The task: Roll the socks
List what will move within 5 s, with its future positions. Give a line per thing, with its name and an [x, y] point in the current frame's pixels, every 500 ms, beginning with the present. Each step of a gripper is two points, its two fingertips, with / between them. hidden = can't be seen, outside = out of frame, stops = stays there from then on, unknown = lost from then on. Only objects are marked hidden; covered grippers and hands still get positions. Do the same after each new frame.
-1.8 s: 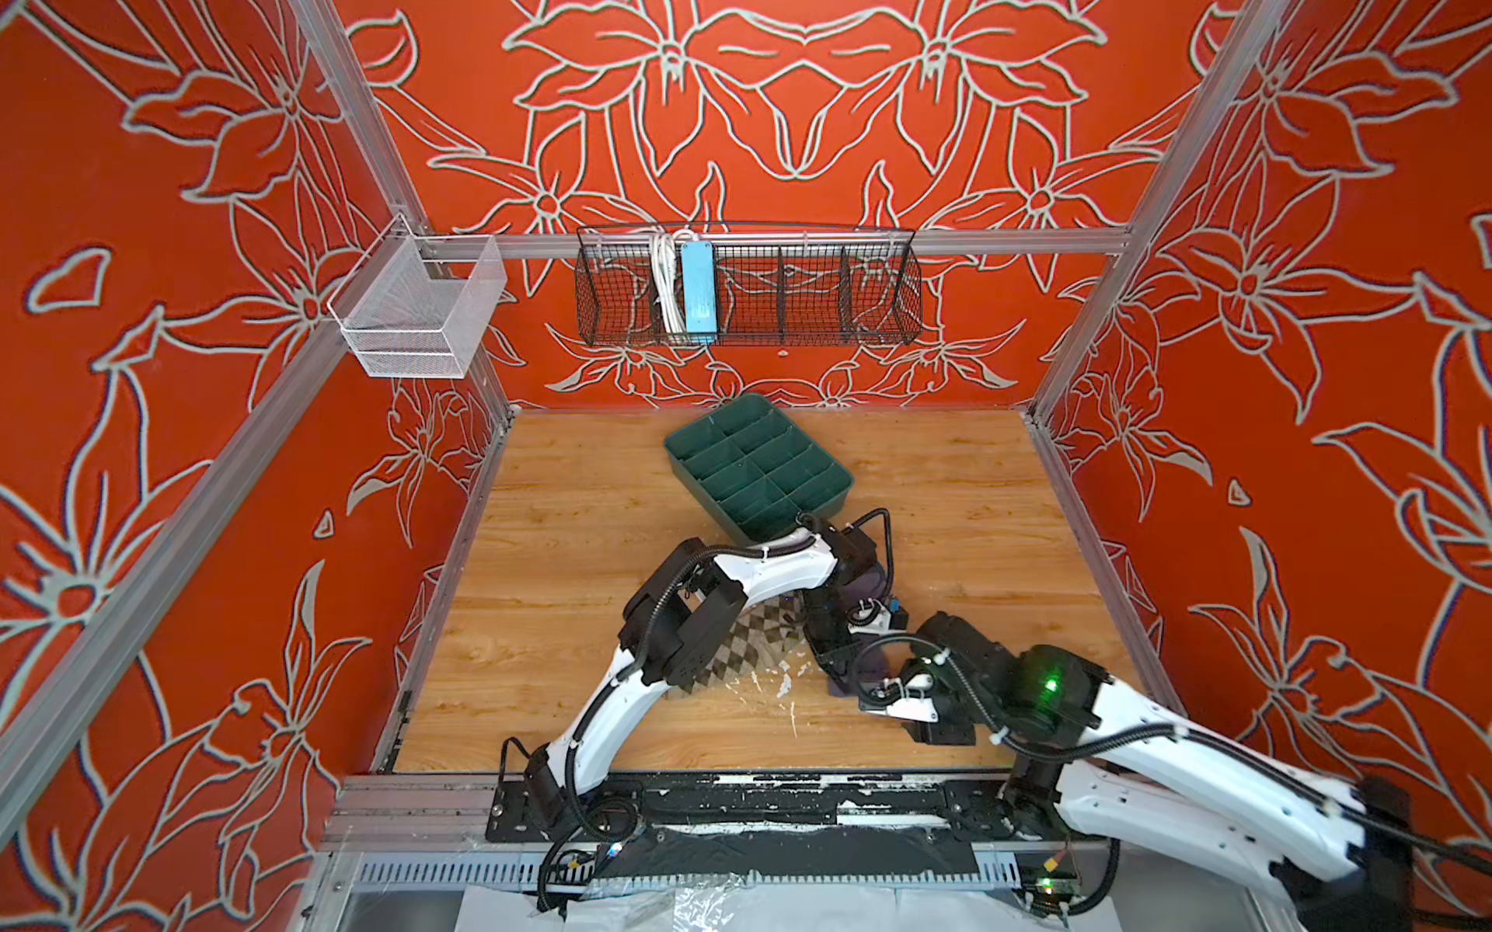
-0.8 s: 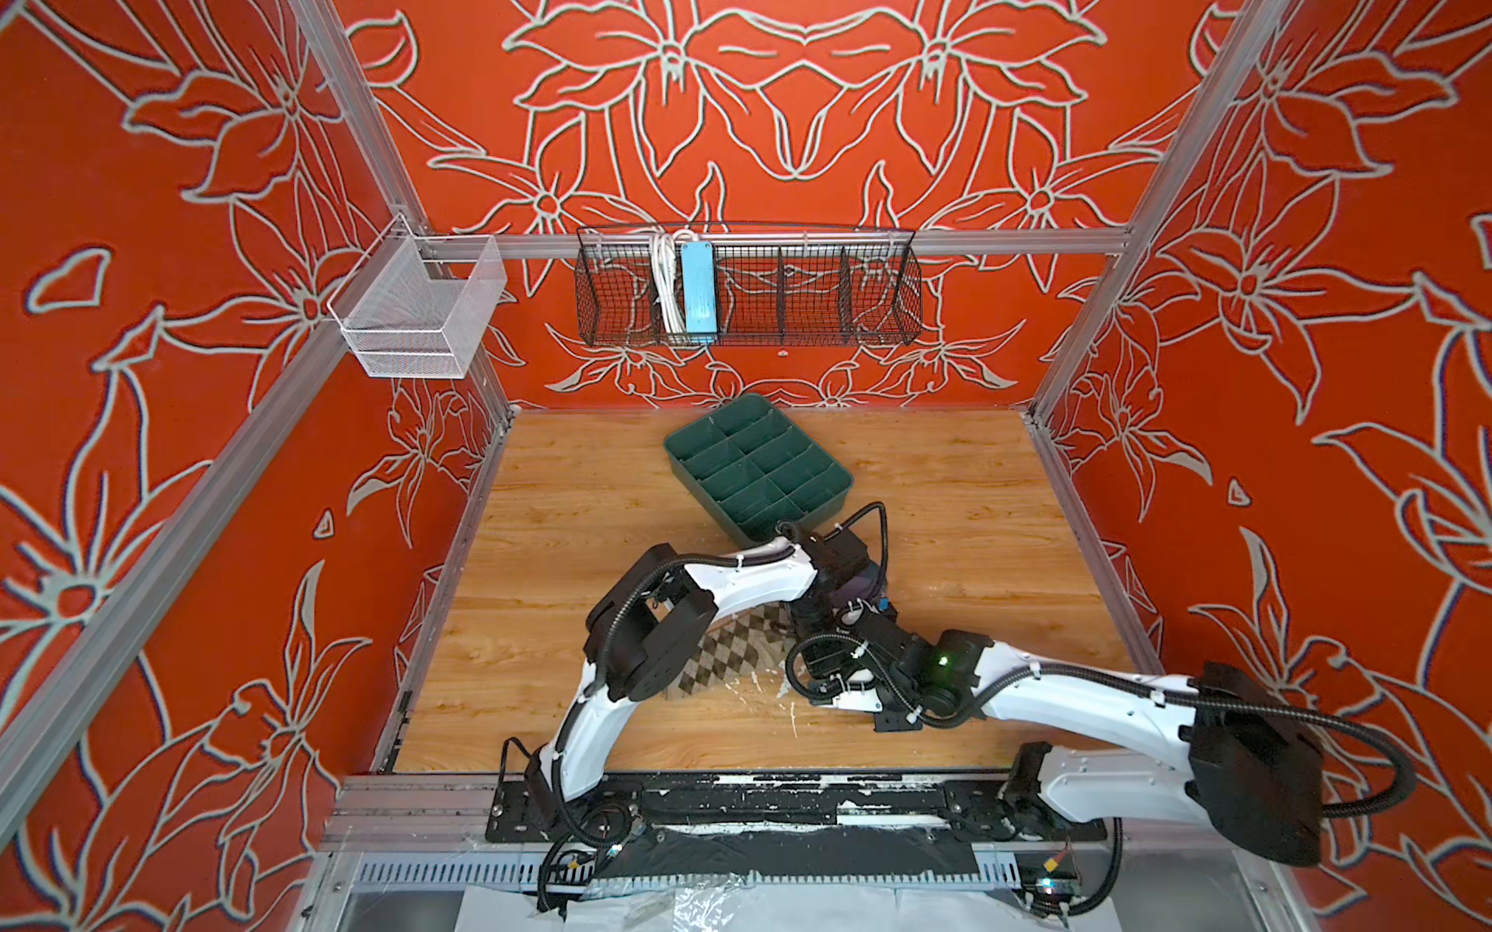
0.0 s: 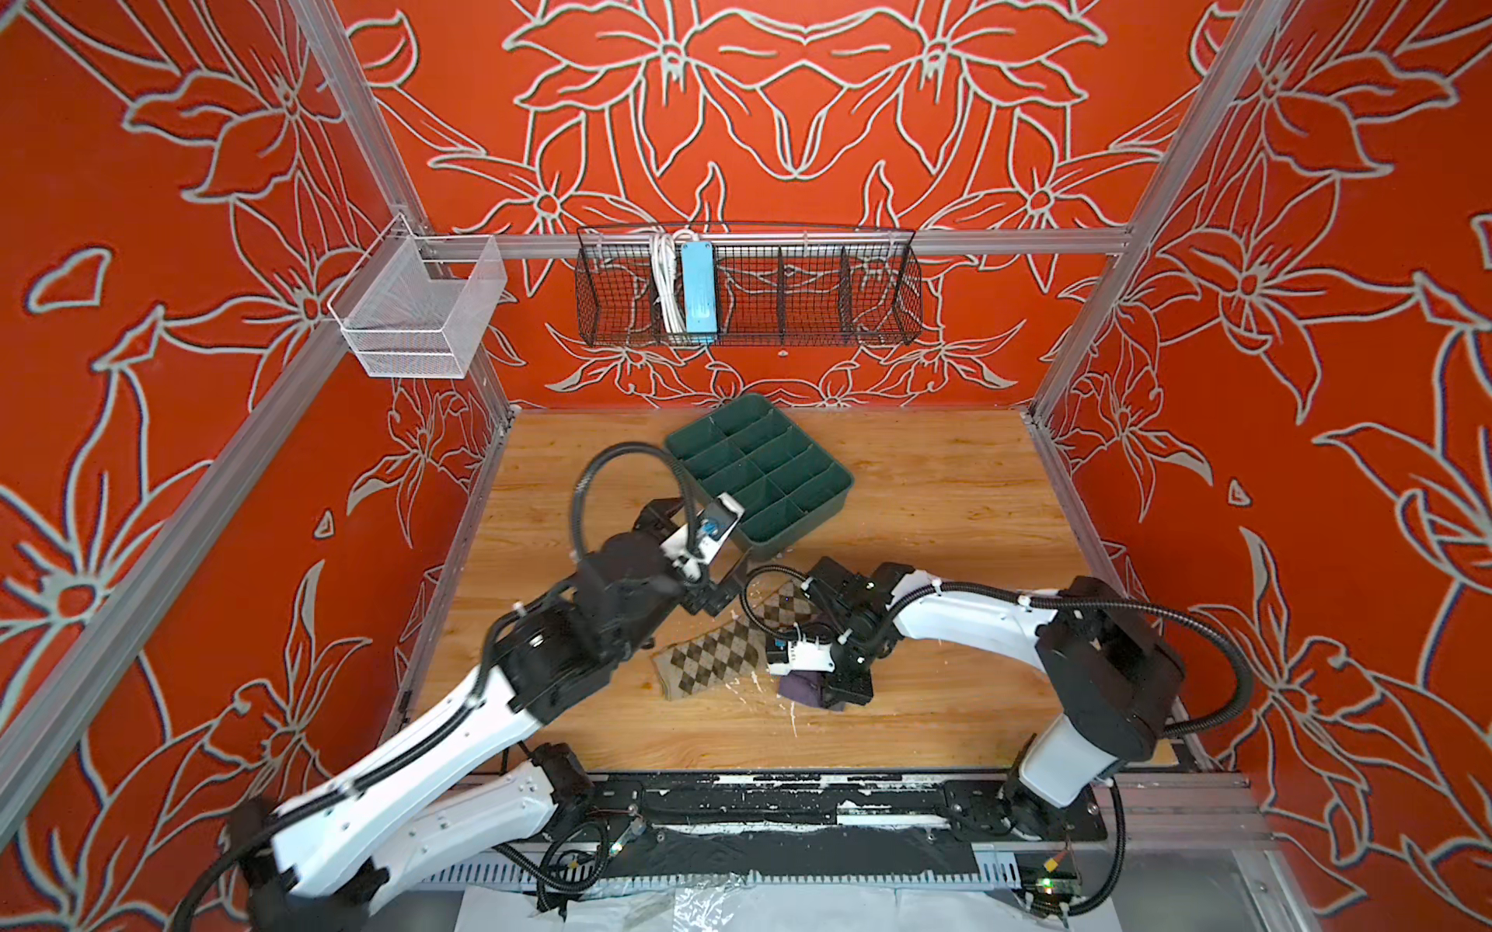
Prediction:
purple sock: [821, 657] [825, 655] [829, 653] [843, 647] [859, 642] [867, 650] [865, 648] [864, 647] [860, 644] [853, 642] [848, 646]
left gripper: [711, 613]/[744, 582] [748, 672]/[763, 652] [806, 695]/[812, 676] [830, 697]/[837, 682] [841, 697]/[851, 689] [837, 701]/[851, 698] [838, 695]/[851, 690] [836, 690]/[850, 686] [825, 675]/[842, 669] [798, 639]/[821, 626] [739, 648]/[771, 627]
right gripper: [816, 694]/[825, 680] [820, 692]/[832, 683] [822, 685]/[834, 676] [853, 662]/[863, 650] [902, 635]/[908, 617] [982, 625]/[971, 594] [910, 687]/[909, 665] [849, 715]/[854, 694] [833, 709]/[841, 689] [829, 697]/[838, 680] [840, 692]/[849, 677]

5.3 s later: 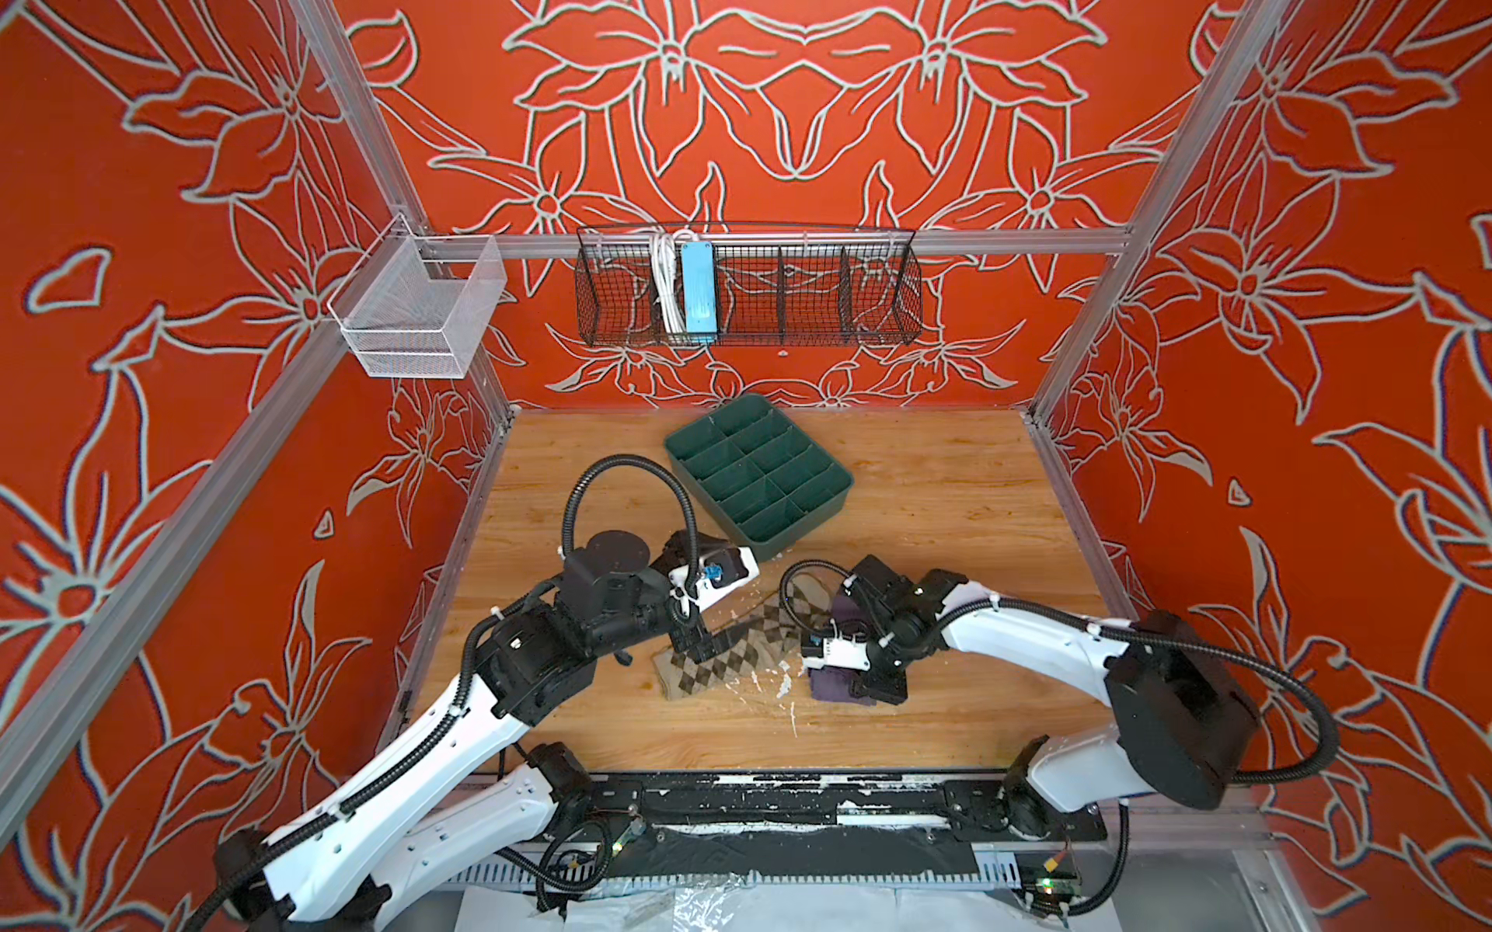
purple sock: [846, 650] [850, 646] [853, 645] [857, 645] hidden [877, 664] stops
left gripper: [702, 662]/[739, 636] [782, 695]/[797, 675] [833, 694]/[841, 677] [850, 692]/[861, 682] [853, 708]/[867, 705] [863, 705]/[877, 700] [859, 685]/[873, 680] [852, 666]/[866, 662] [841, 646]/[858, 639] [802, 601]/[829, 584] [762, 598]/[789, 574]
right gripper: [849, 690]/[858, 676] [855, 681]/[866, 672] [857, 675]/[869, 666] [870, 646]/[881, 635] [951, 578]/[942, 550] [963, 615]/[975, 595] [910, 659]/[921, 639] [863, 688]/[870, 667] [857, 685]/[864, 667] [857, 696]/[867, 680] [870, 703]/[882, 690]

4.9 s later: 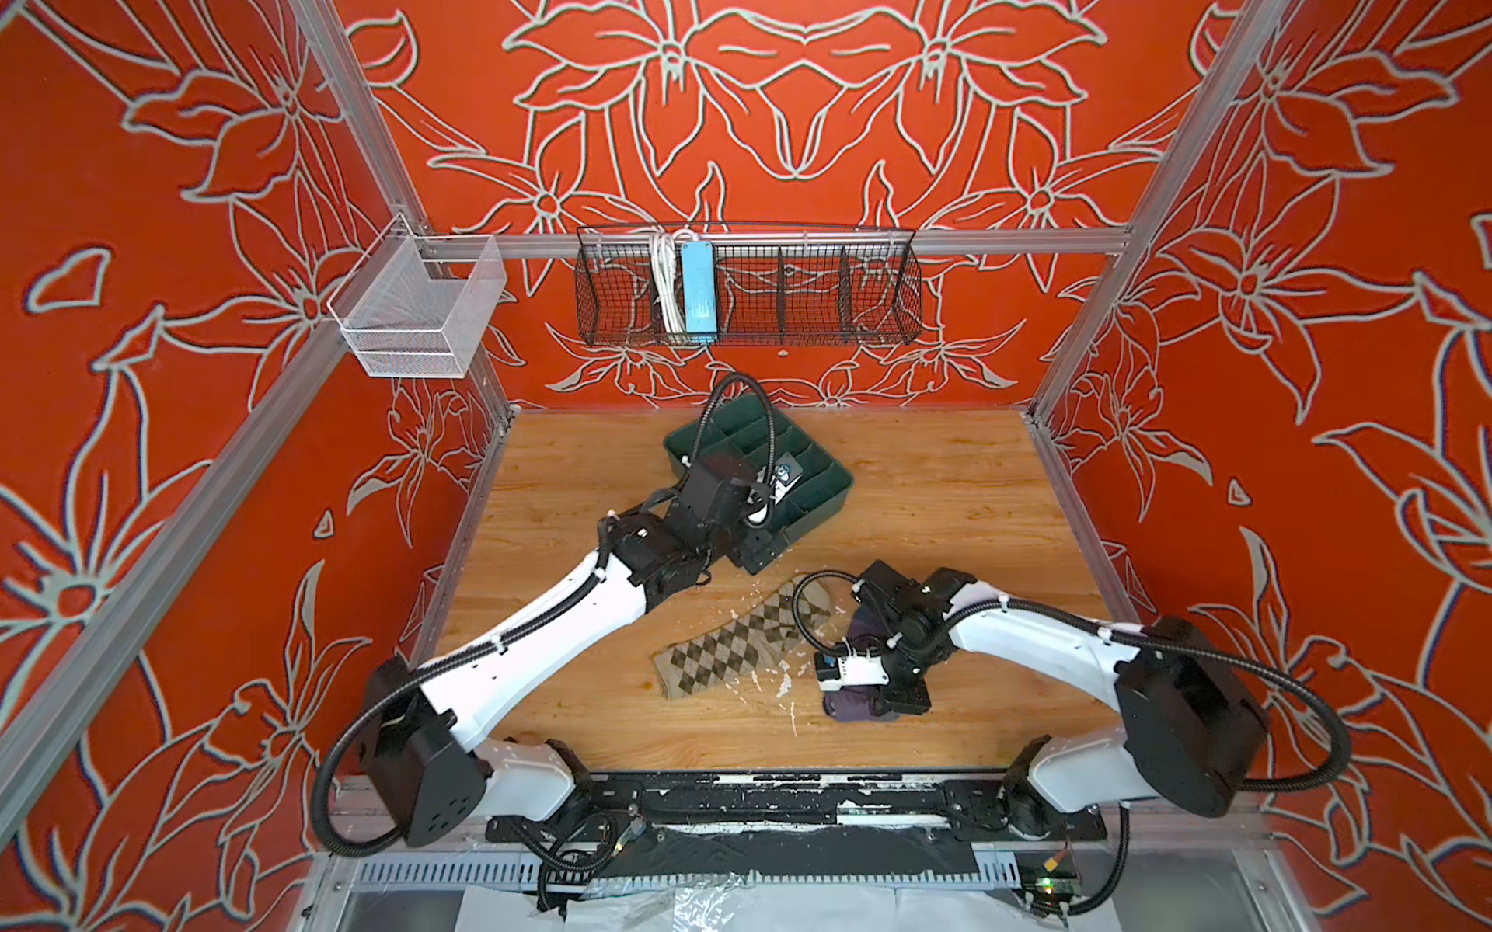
left gripper: [751, 573]/[781, 550] [793, 667]/[812, 640] [849, 702]/[858, 678] [870, 708]/[877, 690] [867, 715]/[876, 702] [861, 726]/[873, 717] [856, 726]/[870, 720] [856, 714]/[870, 709] [860, 709]/[874, 704] [856, 693]/[870, 689] [845, 674]/[860, 669]
right gripper: [867, 706]/[879, 692] [878, 693]/[890, 683] [881, 688]/[893, 679] [881, 684]/[893, 675] [881, 649]/[897, 646] [874, 623]/[892, 627] [861, 609]/[879, 615] [898, 576]/[904, 564] [935, 606]/[928, 574] [877, 687]/[883, 665] [858, 705]/[865, 685]

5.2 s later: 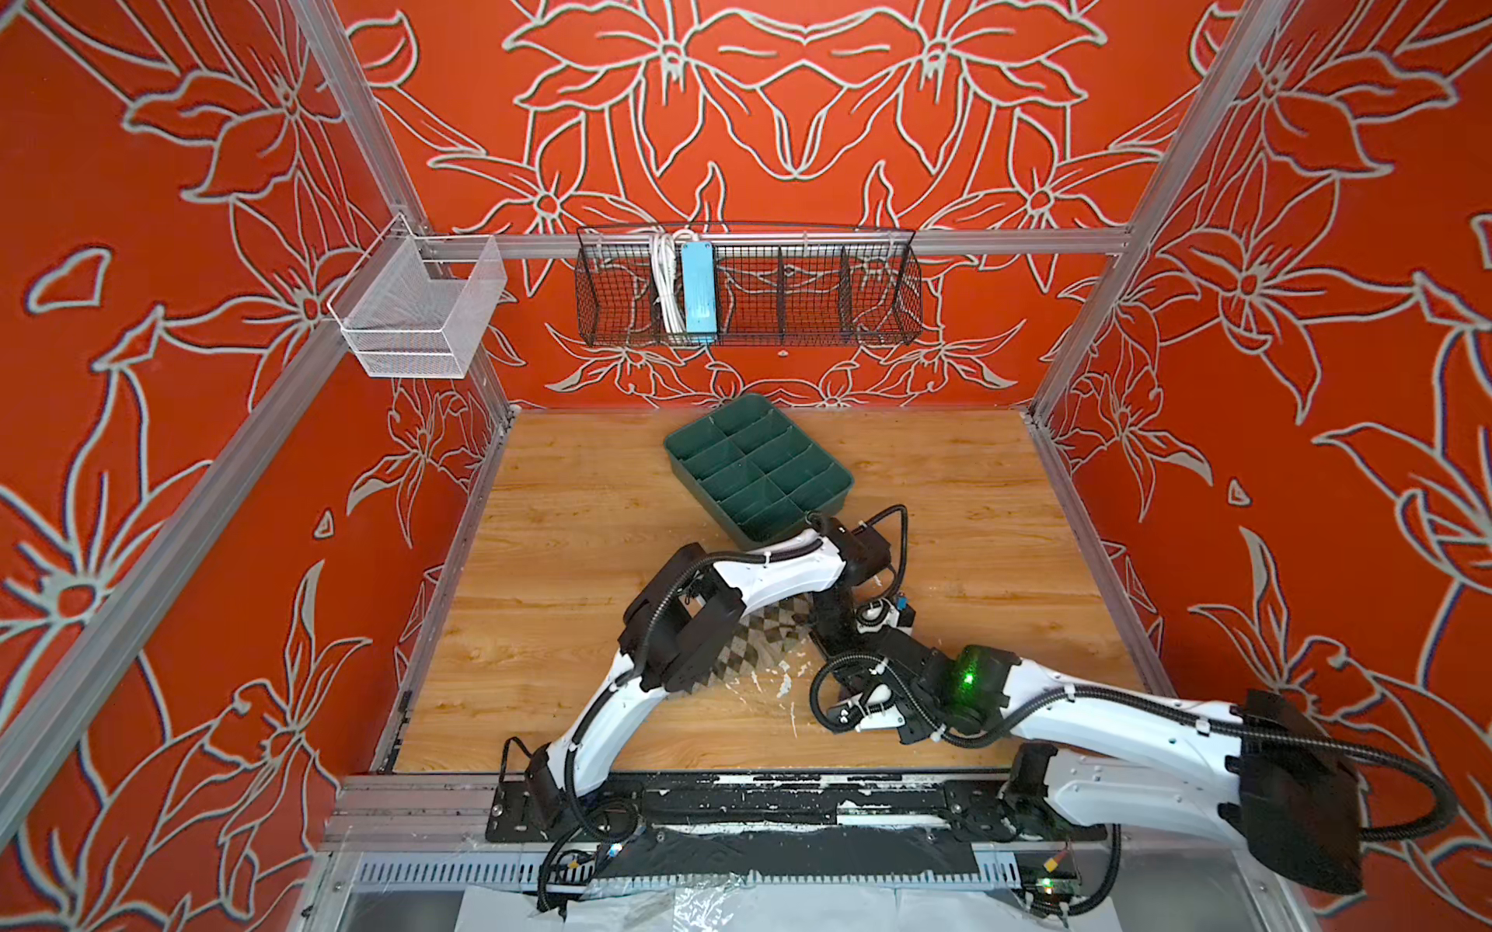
left gripper: [839, 666]/[856, 662] [762, 603]/[793, 582] [713, 669]/[741, 644] [803, 708]/[813, 685] [848, 708]/[855, 690] [843, 716]/[854, 704] [842, 721]/[856, 715] [855, 716]/[869, 711] [854, 702]/[869, 697] [850, 685]/[864, 680] [839, 669]/[853, 664]
right gripper: [856, 704]/[863, 685] [849, 706]/[858, 690] [855, 706]/[866, 694] [860, 701]/[872, 692] [863, 686]/[875, 677] [891, 634]/[905, 623] [919, 602]/[933, 589] [946, 656]/[956, 636] [918, 678]/[927, 657] [877, 693]/[884, 672] [851, 692]/[858, 673]

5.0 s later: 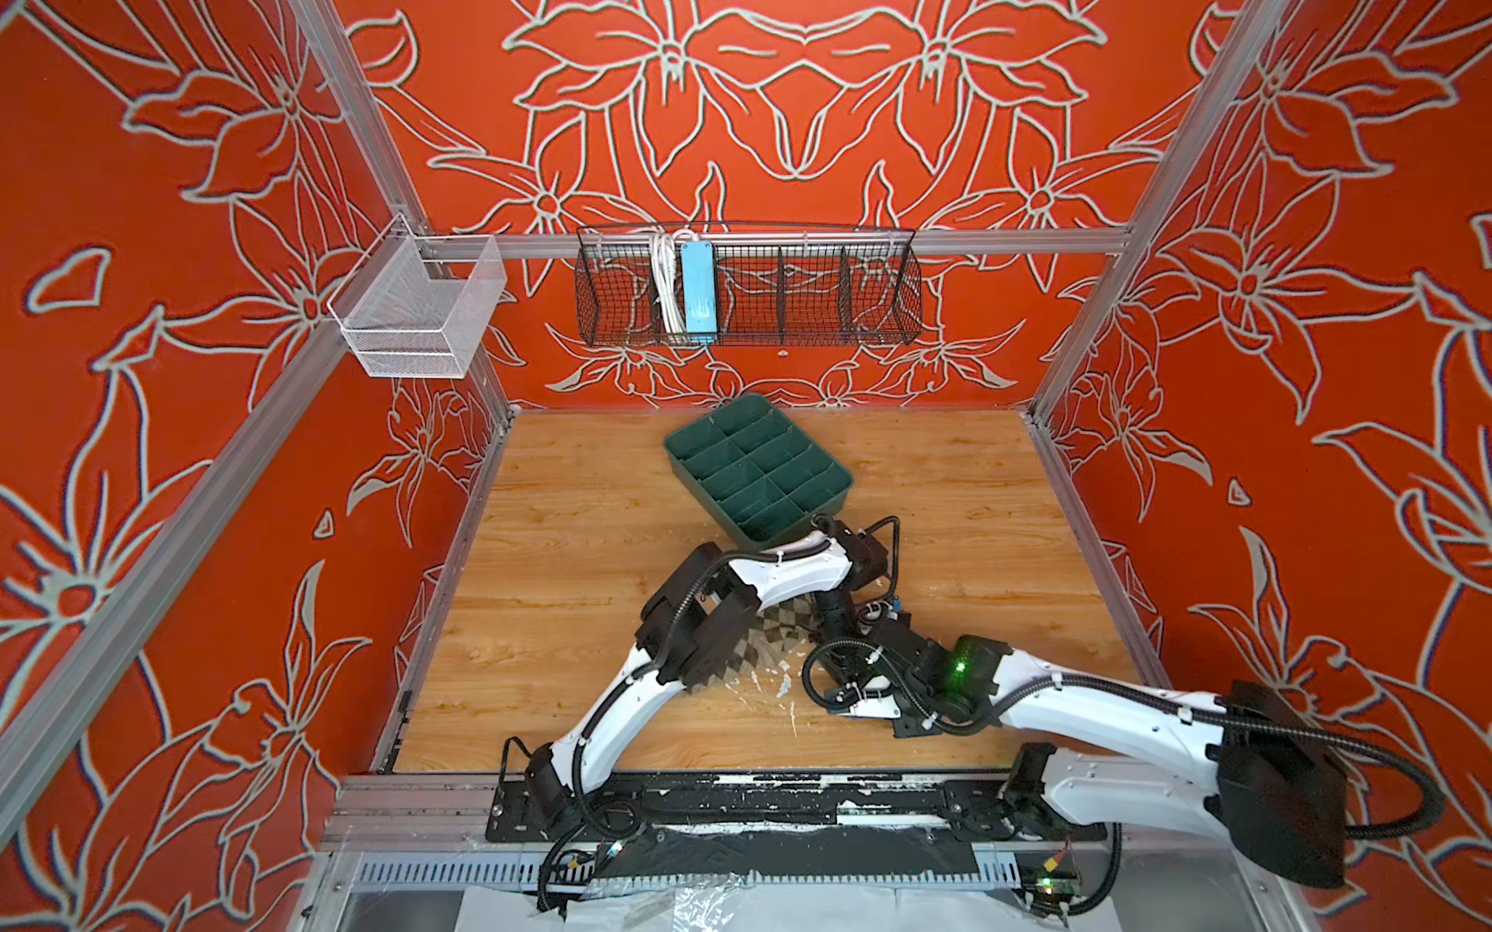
left gripper: [839, 669]/[853, 664] [755, 599]/[790, 566] [695, 673]/[730, 645] [792, 702]/[804, 682] [826, 693]/[835, 676] [827, 697]/[838, 687] [823, 704]/[837, 699] [831, 697]/[845, 692] [839, 690]/[852, 685] [837, 682]/[851, 678] [830, 674]/[844, 670]
right gripper: [851, 692]/[858, 673] [839, 694]/[849, 678] [832, 697]/[842, 683] [835, 686]/[847, 677] [837, 679]/[848, 670] [881, 648]/[881, 629] [932, 613]/[918, 582] [918, 656]/[911, 628] [903, 698]/[903, 674] [881, 710]/[884, 688] [853, 702]/[859, 681]

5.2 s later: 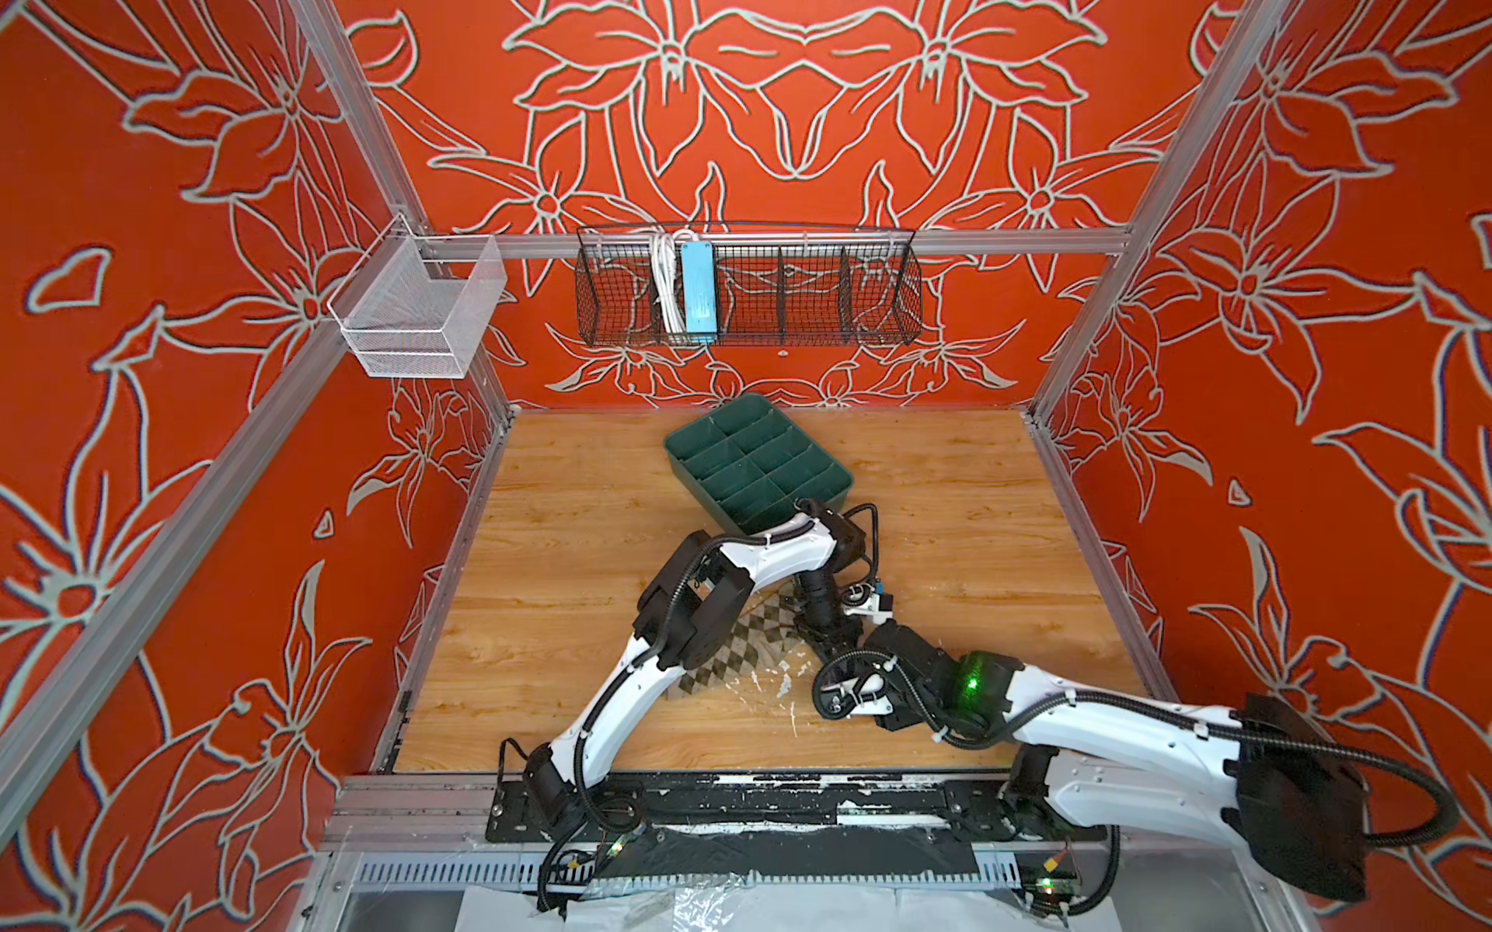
purple sock: [849, 685] hidden hidden hidden [839, 611] [809, 479] [811, 482] [830, 499] [854, 518] stops
green divided tray: [758, 473] [758, 473] [758, 473] [758, 473] [758, 473] [758, 473] [766, 477] [795, 491] [829, 508] stops
left gripper: [828, 671]/[842, 666] [822, 662]/[841, 654] [816, 654]/[840, 641] [759, 648]/[780, 619] [684, 635]/[696, 588] [685, 596]/[686, 555] [699, 580]/[700, 541] [706, 577]/[703, 538] [702, 588]/[700, 551] [695, 601]/[692, 564] [695, 601]/[692, 564]
right gripper: [842, 699]/[849, 678] [840, 695]/[847, 675] [838, 691]/[845, 672] [843, 679]/[850, 661] [840, 621]/[847, 605] [805, 489]/[814, 474] [805, 489]/[818, 478] [825, 505]/[840, 495] [849, 523]/[866, 516] stops

